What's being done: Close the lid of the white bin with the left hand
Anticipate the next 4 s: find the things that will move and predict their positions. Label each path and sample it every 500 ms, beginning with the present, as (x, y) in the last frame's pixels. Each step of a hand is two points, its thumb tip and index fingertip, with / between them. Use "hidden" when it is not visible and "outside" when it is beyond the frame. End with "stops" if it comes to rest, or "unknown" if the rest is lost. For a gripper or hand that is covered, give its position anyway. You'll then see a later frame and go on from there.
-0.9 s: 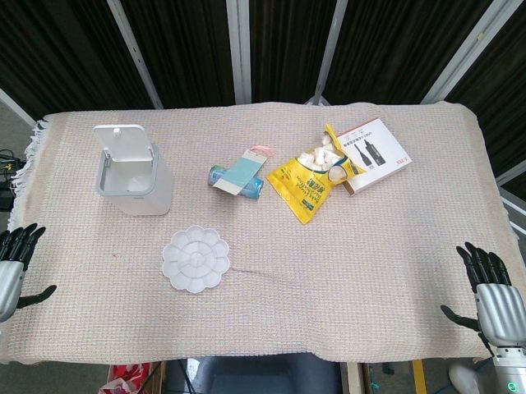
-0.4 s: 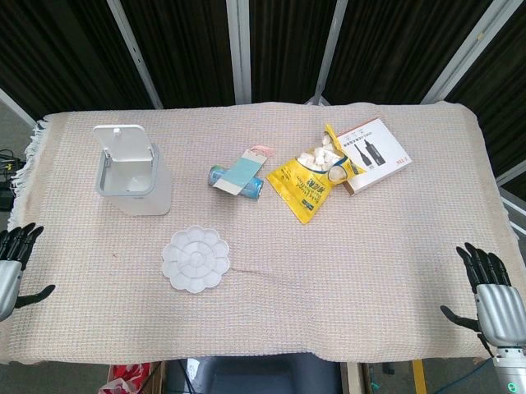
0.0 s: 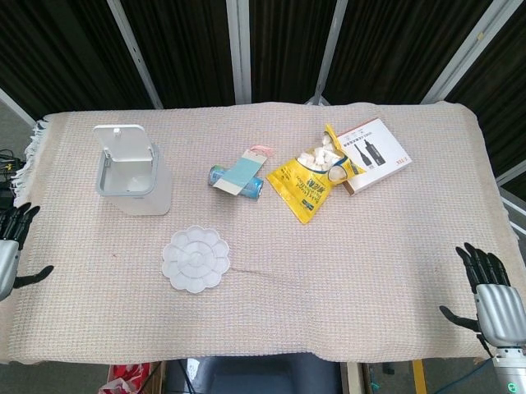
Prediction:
white bin lid: (125, 143) (125, 143) (125, 143) (125, 143) (125, 147) (127, 156) (127, 168) stops
left hand: (53, 268)/(39, 208) (68, 197)/(64, 148) (93, 161)/(91, 122) (112, 140)/(114, 108) (109, 144)/(120, 132) (107, 165)/(120, 156) (111, 192)/(125, 181) (113, 195)/(127, 185) (113, 196)/(127, 186)

